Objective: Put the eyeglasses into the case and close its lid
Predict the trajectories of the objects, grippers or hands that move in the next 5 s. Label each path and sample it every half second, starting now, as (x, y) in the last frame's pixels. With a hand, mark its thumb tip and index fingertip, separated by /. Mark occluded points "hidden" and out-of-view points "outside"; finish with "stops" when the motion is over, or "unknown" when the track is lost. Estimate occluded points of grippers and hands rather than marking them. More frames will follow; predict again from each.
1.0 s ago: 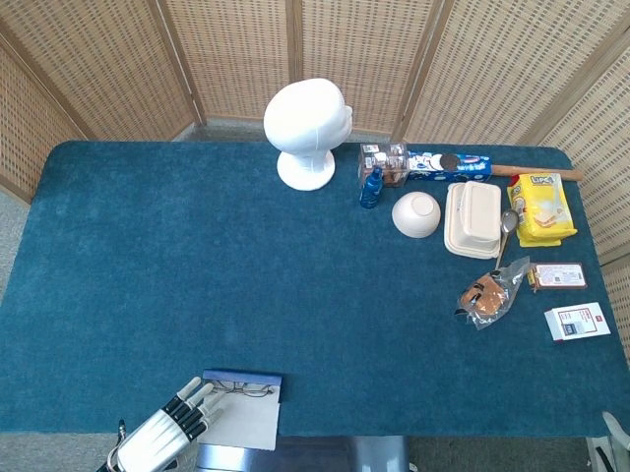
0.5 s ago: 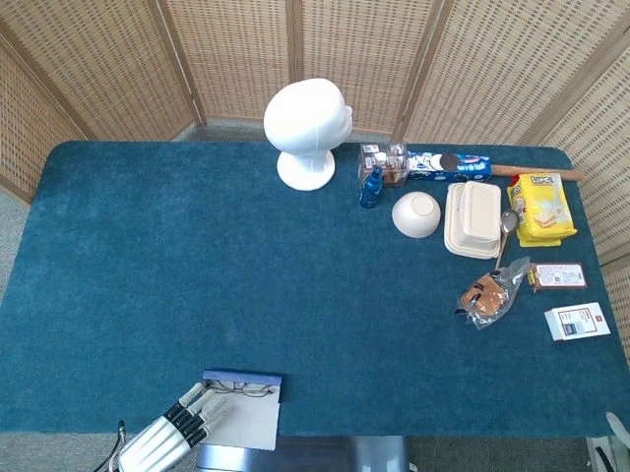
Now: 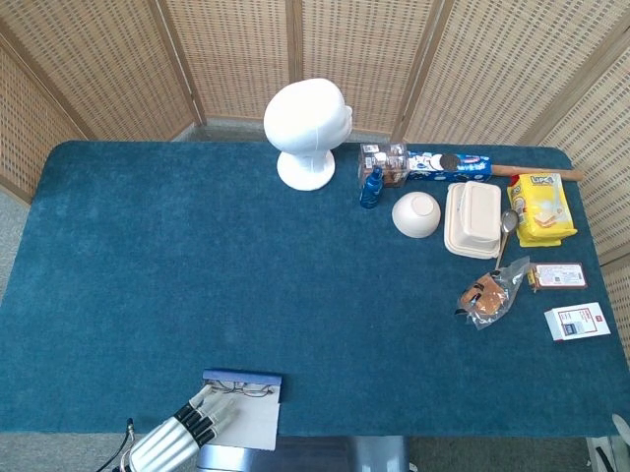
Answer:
blue glasses case: (239, 408) (241, 406) (241, 404) (241, 399) (241, 394) (241, 392) (236, 388) (242, 380) (246, 375) stops
thin black-framed eyeglasses: (240, 388) (243, 387) (243, 386) (245, 383) (245, 382) (245, 382) (239, 379) (244, 375) hidden hidden hidden
left robot hand: (220, 431)/(237, 413) (224, 427)/(244, 406) (222, 421)/(241, 399) (216, 416)/(228, 401) (210, 408)/(220, 394) (205, 402)/(215, 387) (198, 392)/(205, 375) (208, 375)/(212, 361) (217, 363)/(222, 352) (219, 356)/(227, 335) (216, 349)/(220, 303)
right robot hand: (614, 415)/(628, 362) outside (624, 420)/(628, 367) (625, 421)/(628, 368) (624, 420)/(628, 367) (627, 422)/(628, 369) (627, 422)/(628, 369) outside outside outside outside

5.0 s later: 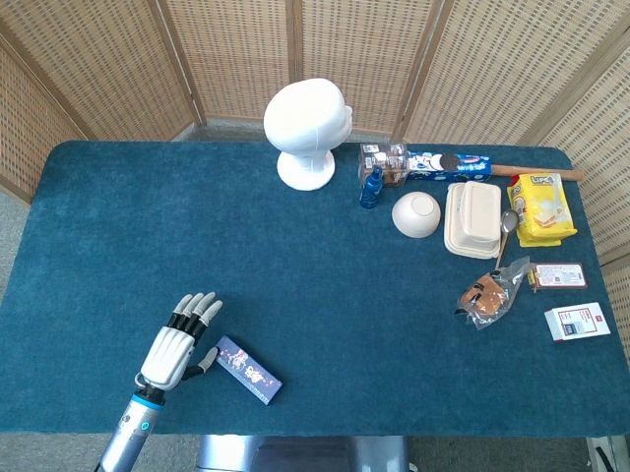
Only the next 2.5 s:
left robot hand: (216, 349)/(220, 303) (214, 340)/(219, 292) (186, 336)/(188, 286) (107, 350)/(99, 298) (46, 368)/(30, 317) (43, 368)/(29, 319)
right robot hand: outside outside outside (592, 381)/(620, 320) (564, 365)/(592, 301) (550, 366)/(572, 301)

